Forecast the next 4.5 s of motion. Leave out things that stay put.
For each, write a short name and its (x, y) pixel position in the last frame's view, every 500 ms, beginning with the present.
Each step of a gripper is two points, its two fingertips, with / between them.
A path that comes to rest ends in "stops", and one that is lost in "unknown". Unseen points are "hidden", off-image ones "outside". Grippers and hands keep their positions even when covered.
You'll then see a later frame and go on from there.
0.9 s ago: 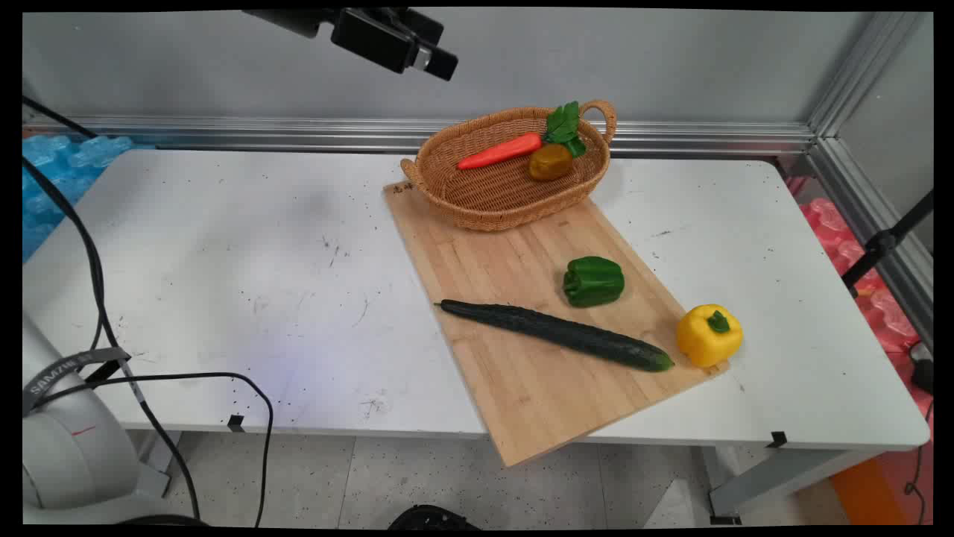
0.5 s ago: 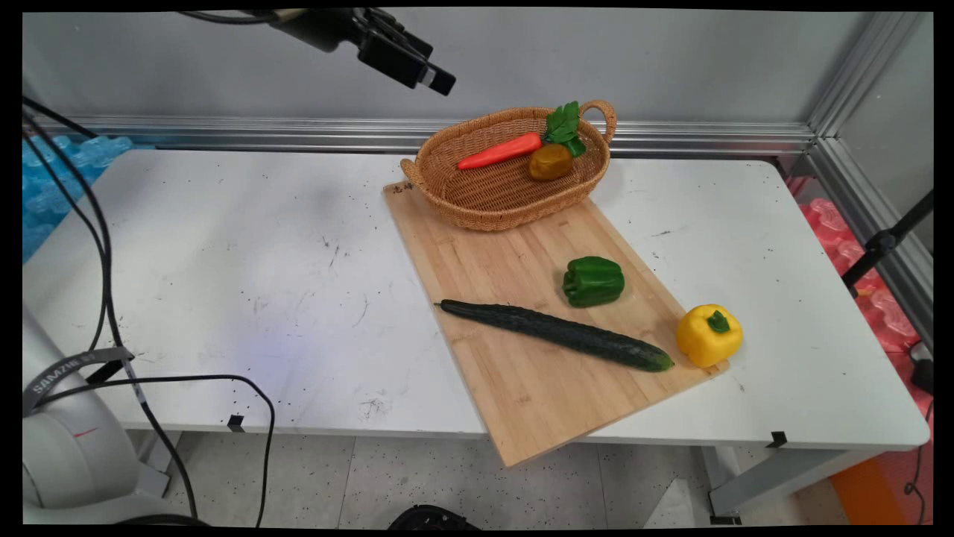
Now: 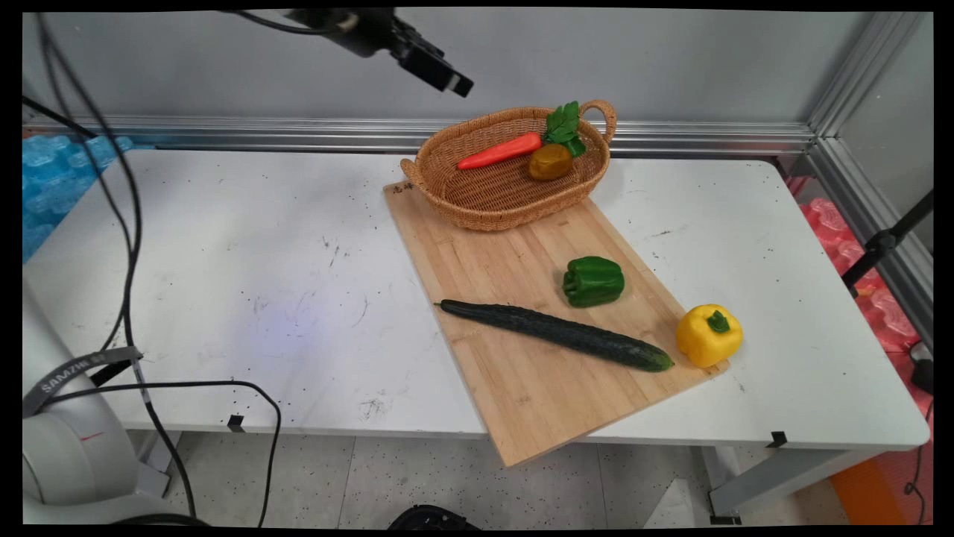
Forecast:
brown kiwi: (550, 163) (550, 163) (550, 163) (550, 163) (550, 161) (548, 153) (544, 136) (532, 121) (518, 145) (507, 188)
robot gripper: (470, 91)/(446, 64) (500, 105)/(485, 88) (528, 128)/(519, 113) (546, 151)/(536, 134) (557, 166)/(547, 148) (554, 160)/(545, 144) (550, 145)/(541, 129) (536, 134)/(532, 117) (511, 160)/(522, 142) (498, 203)/(510, 185)

